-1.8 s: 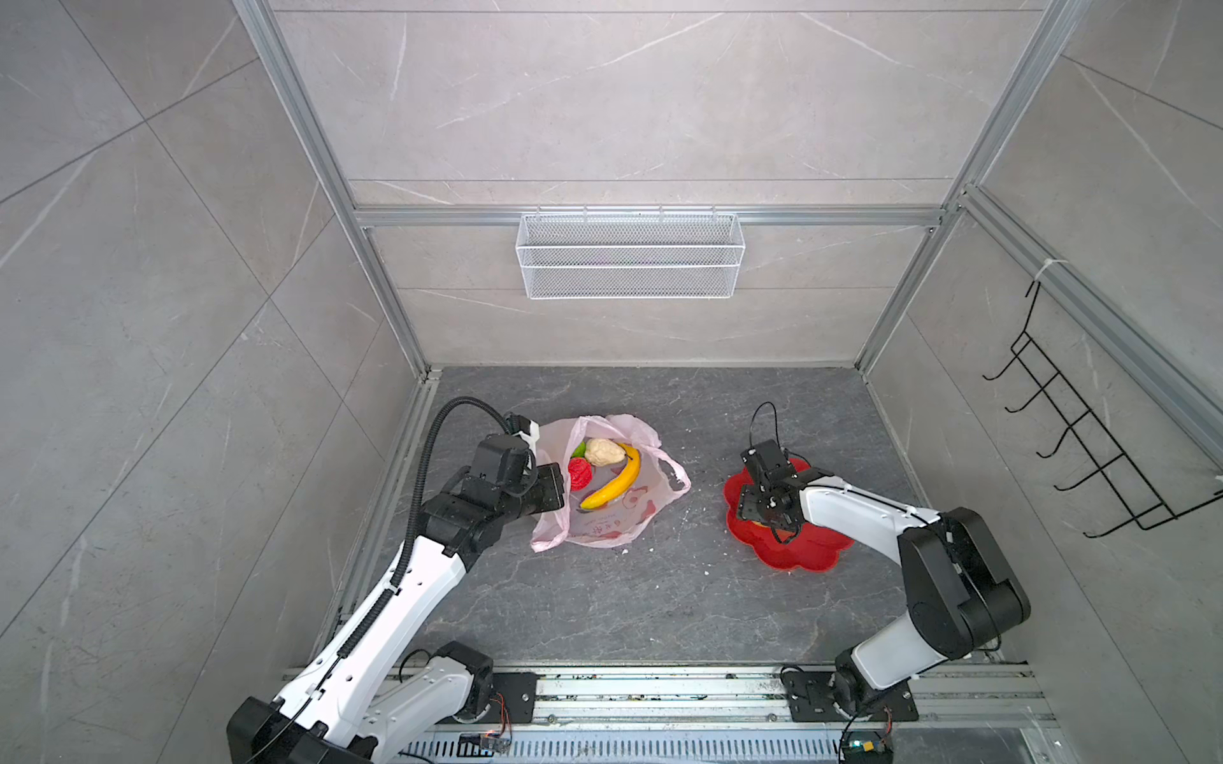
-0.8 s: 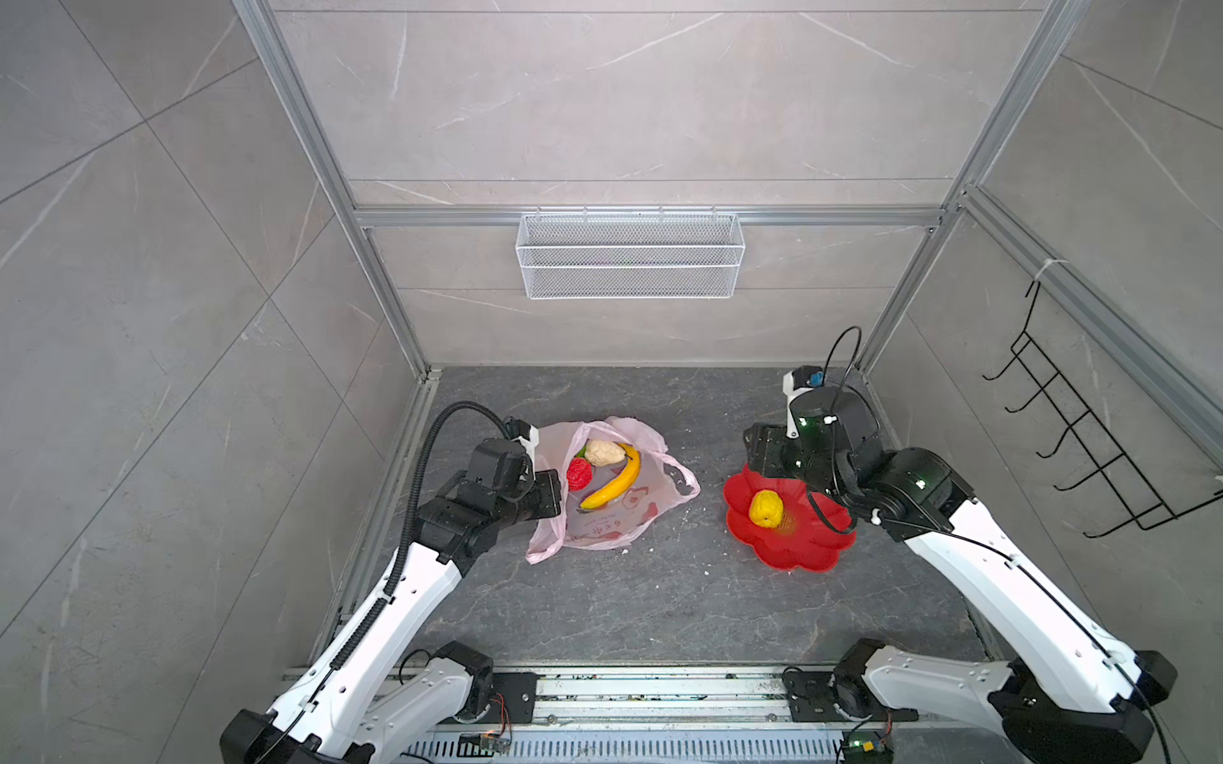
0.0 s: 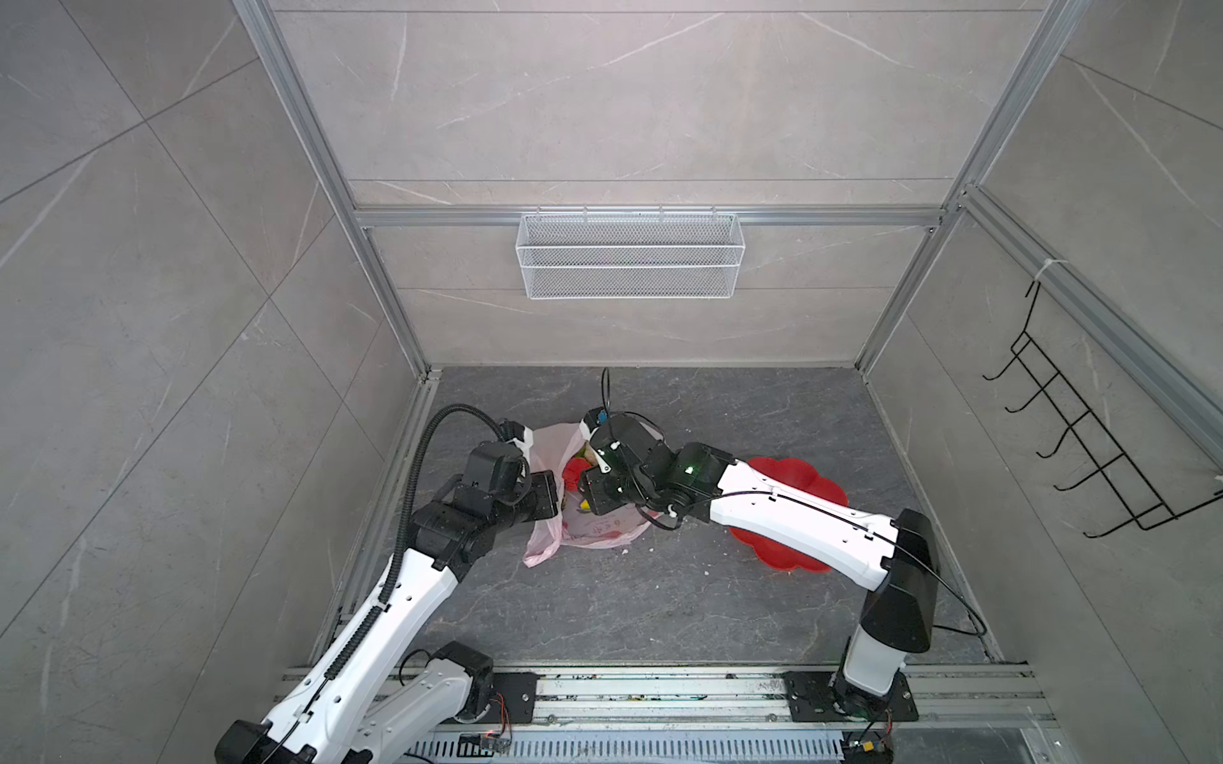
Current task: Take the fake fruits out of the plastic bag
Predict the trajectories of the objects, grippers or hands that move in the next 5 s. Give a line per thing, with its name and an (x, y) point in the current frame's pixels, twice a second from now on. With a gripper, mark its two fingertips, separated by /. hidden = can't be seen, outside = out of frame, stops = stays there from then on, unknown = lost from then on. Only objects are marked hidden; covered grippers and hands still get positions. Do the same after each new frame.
robot's right gripper: (579, 488)/(600, 479) (585, 505)/(603, 499) (584, 514)/(601, 508) (577, 504)/(599, 501) (571, 492)/(599, 494) (565, 481)/(595, 490) (564, 474)/(594, 488) (562, 465)/(589, 483) (564, 463)/(586, 479) (568, 467)/(588, 480) (576, 491)/(599, 501)

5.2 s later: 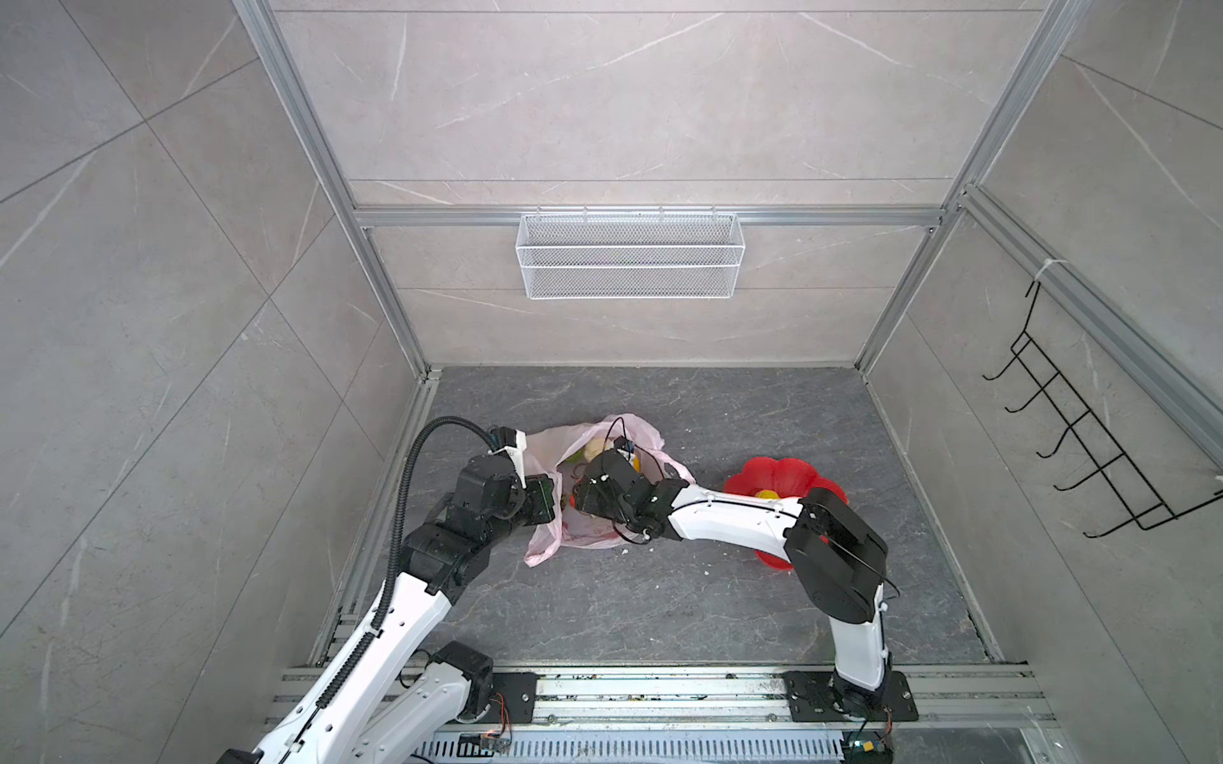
red fake fruit: (583, 497) (587, 499) (615, 482) (677, 438) (748, 432) (800, 475) (803, 495) (800, 506) stops
robot's right gripper: (576, 491)/(600, 497) (578, 498)/(605, 496) (586, 504)/(613, 498) (620, 457)/(648, 449) (740, 420)/(768, 426) (788, 476)/(816, 487) (793, 496)/(822, 504) (788, 500)/(816, 509) (784, 503)/(816, 512) (783, 502)/(821, 513) (795, 477)/(832, 488)

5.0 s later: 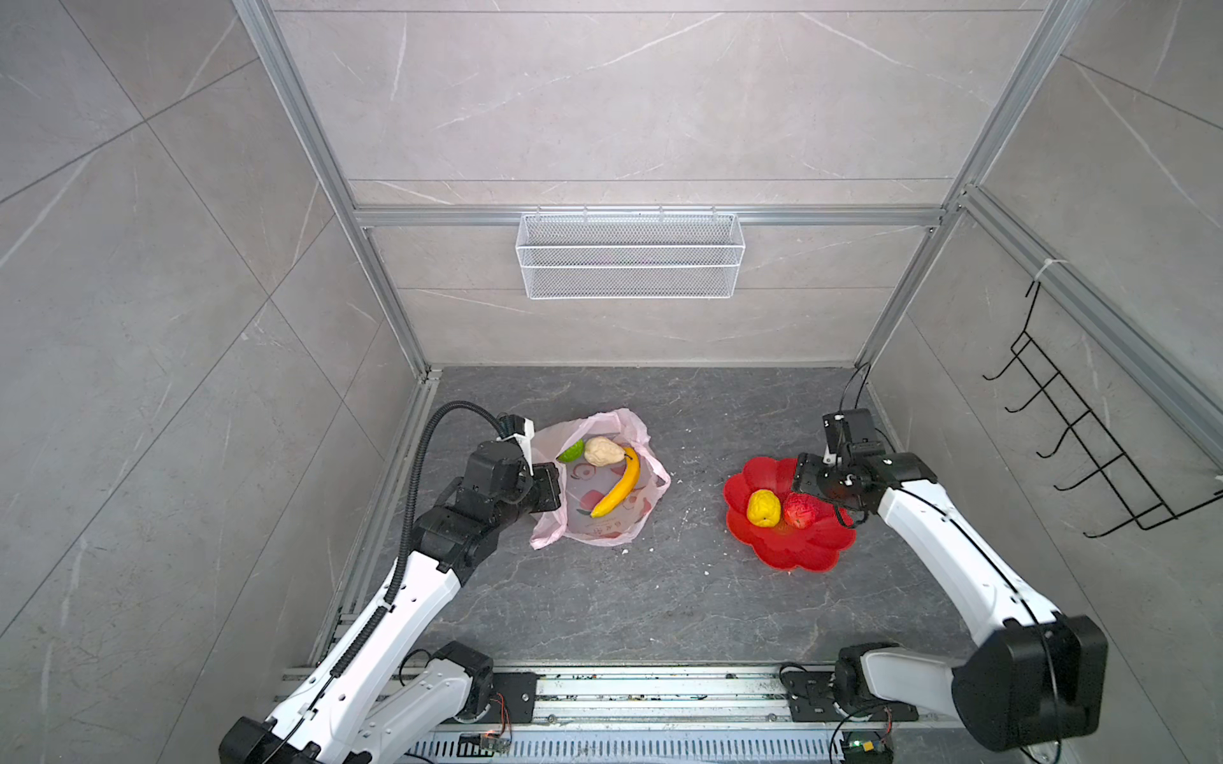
robot's right gripper: (795, 477)/(832, 489) (708, 439)/(736, 432) (584, 473)/(604, 460) (582, 486)/(599, 475) (587, 496)/(602, 486) (591, 502)/(608, 491) (595, 490)/(613, 479) (595, 470)/(622, 456) (591, 467)/(624, 450) (585, 461)/(619, 445) (578, 452)/(612, 437)

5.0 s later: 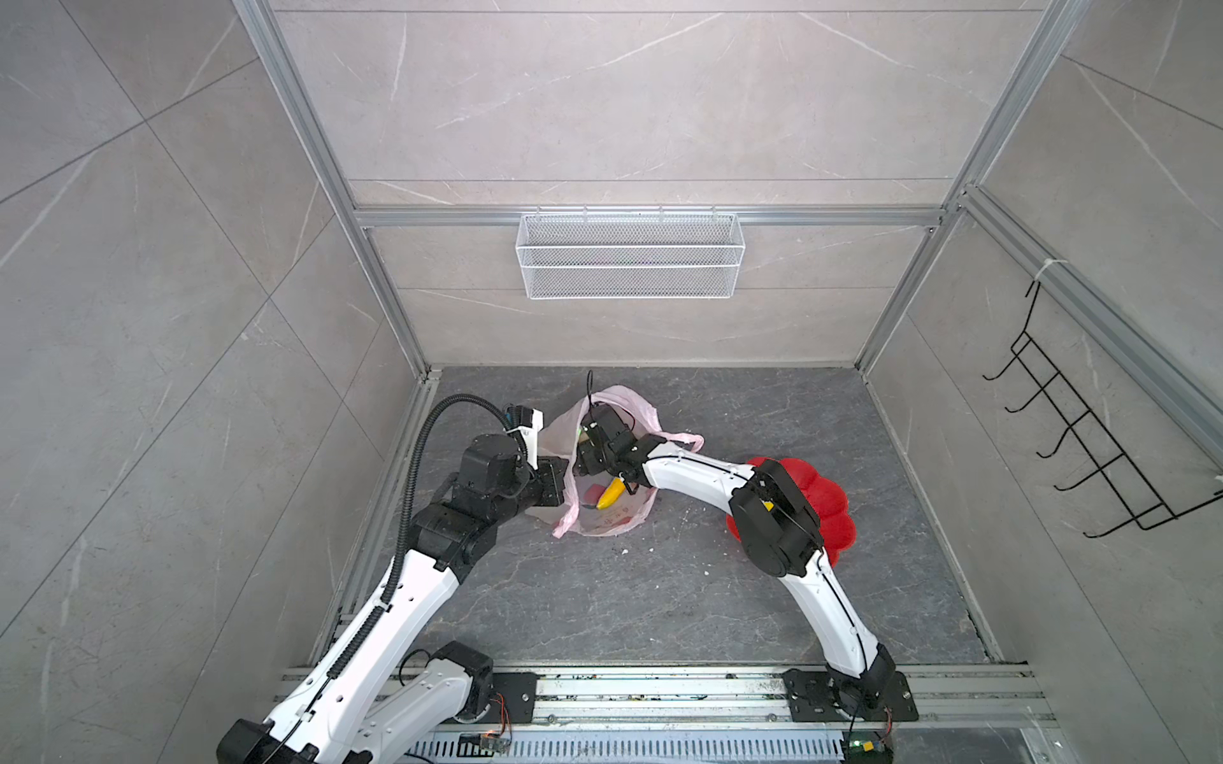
robot's left gripper: (570, 462)/(570, 462) (570, 461)/(570, 461) (570, 462)/(570, 462) (570, 462)/(570, 462) (569, 462)/(570, 462) (568, 464)/(568, 464) (549, 482)/(550, 482) (538, 498)/(538, 498) (542, 502)/(542, 502) (552, 488)/(552, 488) (558, 482)/(558, 482)
robot's right gripper: (578, 452)/(612, 437) (576, 452)/(610, 437) (577, 453)/(609, 439) (575, 451)/(604, 439) (579, 457)/(606, 445) (581, 456)/(610, 445) (574, 452)/(604, 439) (566, 462)/(596, 453) (554, 454)/(587, 454) (544, 458)/(577, 458) (536, 455)/(569, 456)

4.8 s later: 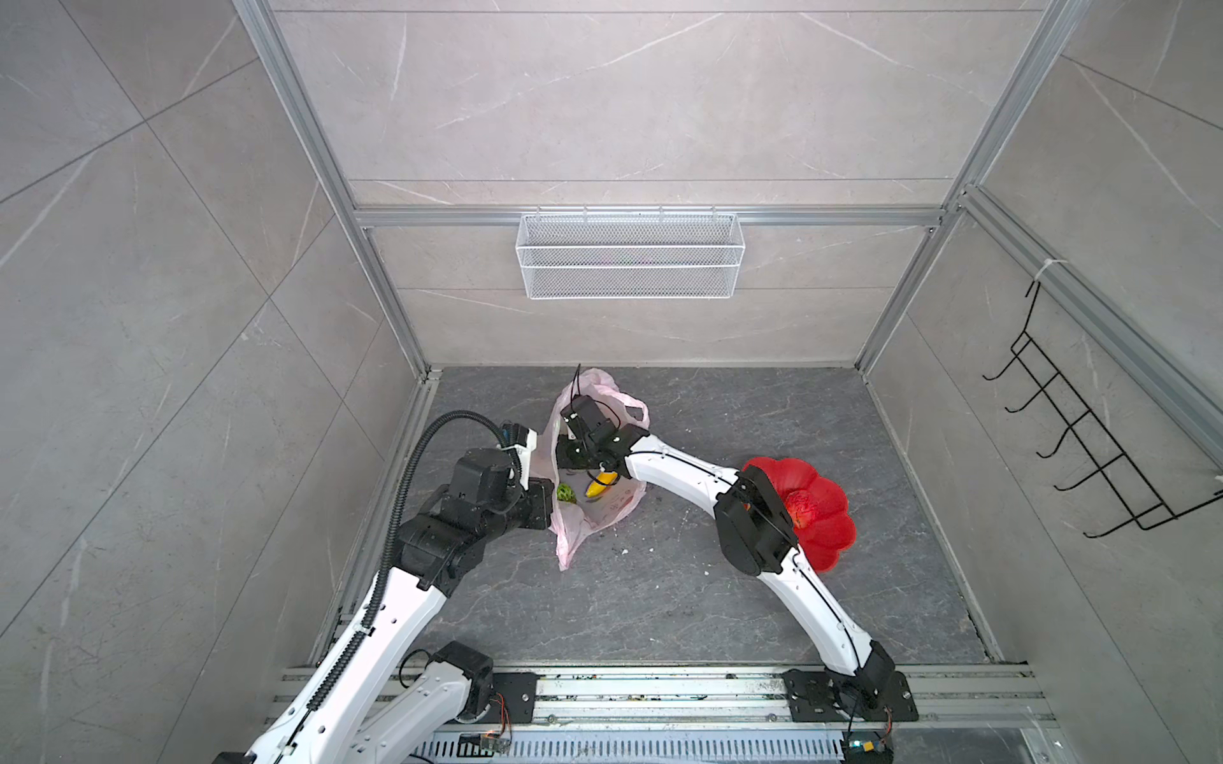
smooth green fake fruit: hidden hidden hidden hidden (569, 462) (576, 457) (586, 454) (590, 455) (588, 459) (587, 463) (593, 483)
robot's left gripper: (556, 485)/(556, 485) (563, 480)/(563, 480) (563, 481)/(563, 481) (544, 488)/(544, 488) (547, 500)/(547, 500) (552, 499)/(552, 499) (553, 482)/(553, 482) (559, 471)/(559, 471) (572, 459)/(572, 459) stops
robot's right gripper: (539, 455)/(572, 455) (533, 457)/(567, 458) (538, 457)/(563, 458) (557, 468)/(581, 467) (563, 471)/(587, 469) (568, 459)/(591, 457) (582, 461)/(604, 457) (592, 472)/(614, 467) (632, 478)/(654, 473) (575, 484)/(595, 478) (578, 477)/(599, 472)

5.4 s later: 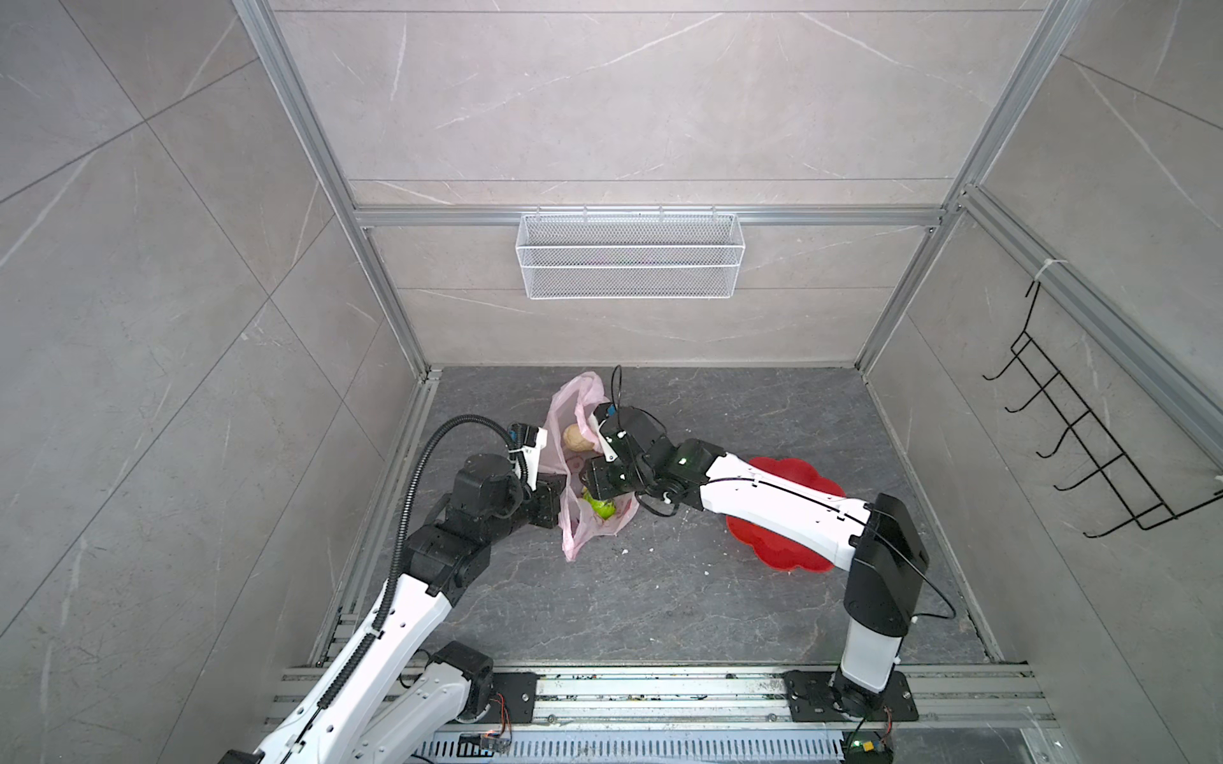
pink plastic bag: (587, 464) (577, 485) (574, 489) (571, 493) (573, 490) (575, 482) (579, 464) stops
smooth green fake fruit: (600, 504) (600, 510) (590, 506) (581, 502) (582, 502) (588, 501) (600, 499) (710, 482) (770, 475) (782, 479) (783, 487)
robot's left gripper: (568, 477)/(568, 478) (564, 523)/(564, 523) (554, 544)/(554, 544) (551, 537)/(551, 537) (557, 526)/(557, 526) (555, 519)/(555, 519) (557, 483)/(558, 483) (563, 469)/(563, 469) (557, 478)/(557, 478) stops
robot's right gripper: (580, 478)/(601, 473) (577, 497)/(601, 490) (575, 503)/(605, 493) (571, 508)/(604, 496) (576, 511)/(603, 501) (574, 496)/(600, 486) (597, 500)/(623, 491) (693, 486)/(723, 482) (764, 462)/(794, 466) (774, 474)/(802, 480) (773, 477)/(800, 483)

